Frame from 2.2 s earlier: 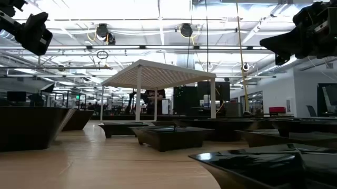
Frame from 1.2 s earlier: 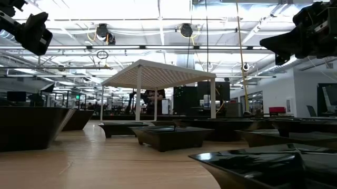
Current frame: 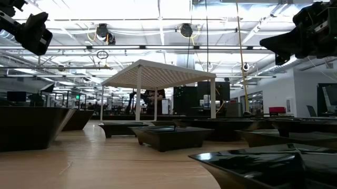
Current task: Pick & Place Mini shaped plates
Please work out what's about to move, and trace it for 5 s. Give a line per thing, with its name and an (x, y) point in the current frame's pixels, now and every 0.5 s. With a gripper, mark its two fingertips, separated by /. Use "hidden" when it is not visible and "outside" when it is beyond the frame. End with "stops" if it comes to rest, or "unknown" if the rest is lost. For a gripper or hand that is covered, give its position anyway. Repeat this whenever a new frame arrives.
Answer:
robot's right gripper: (262, 47)/(262, 48) (262, 47)/(262, 48) (262, 47)/(262, 48) (262, 47)/(262, 48) (262, 47)/(262, 48) (262, 47)/(262, 48) (263, 46)/(263, 47) (261, 49)/(261, 49) (260, 46)/(260, 49) (263, 78)/(267, 86) (279, 103)/(283, 107)

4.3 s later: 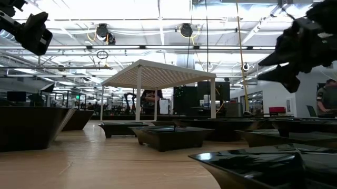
small black curved plate: (274, 122) (274, 122) (274, 122) (274, 122) (274, 122) (275, 121) (270, 114) (260, 103) (230, 52) (178, 34) hidden
robot's right gripper: (259, 57)/(259, 68) (276, 98)/(280, 103) (286, 110)/(290, 114) (277, 106)/(281, 110) (278, 106)/(281, 110) (279, 107)/(282, 111) (281, 110)/(282, 110) (262, 94)/(262, 94) (236, 42)/(236, 42) (184, 29)/(184, 29) (168, 61)/(168, 61)

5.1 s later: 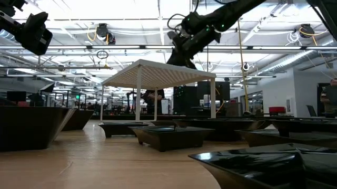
robot's right gripper: (167, 66)/(167, 66) (167, 66)/(168, 68) (176, 31)/(178, 36) (212, 29)/(214, 34) (244, 65)/(246, 69) (256, 79)/(257, 82) (256, 96)/(258, 98) (248, 107)/(250, 109) (247, 108)/(250, 109) (247, 107)/(249, 109) (245, 107)/(248, 108)

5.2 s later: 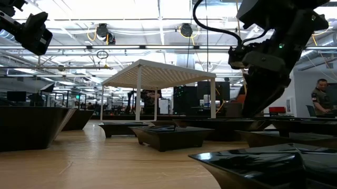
small black teardrop plate: (243, 125) (243, 125) (243, 125) (239, 120) (235, 114) (216, 91) (186, 57) (162, 34) (156, 58) hidden hidden
robot's right gripper: (244, 109)/(248, 110) (248, 117)/(251, 118) (245, 116)/(249, 117) (246, 116)/(246, 116) (236, 110)/(236, 110) (221, 72)/(221, 72) (191, 28)/(191, 28) (163, 33)/(163, 33) (162, 57)/(162, 57) (163, 66)/(163, 66) (163, 67)/(163, 67)

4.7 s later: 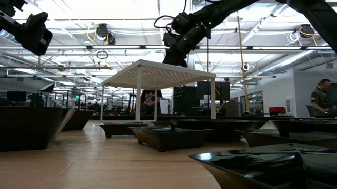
robot's right gripper: (164, 68)/(164, 68) (163, 67)/(163, 67) (163, 67)/(163, 67) (162, 67)/(163, 67) (161, 66)/(163, 68) (164, 57)/(165, 59) (174, 40)/(175, 42) (216, 23)/(217, 29) (287, 46)/(291, 48) (329, 85)/(335, 85) outside

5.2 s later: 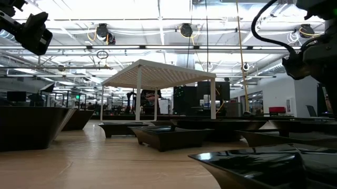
small black oval plate: (317, 124) (317, 124) (309, 117) (265, 83) (222, 49) (179, 15) (164, 38) (161, 51) (162, 52) hidden hidden
robot's right gripper: outside outside (327, 106)/(327, 107) (278, 69)/(278, 69) (226, 16)/(226, 16) (185, 19)/(185, 19) (168, 43)/(168, 43) (167, 51)/(167, 51) (166, 51)/(166, 51) (166, 55)/(165, 54) (166, 55)/(166, 55)

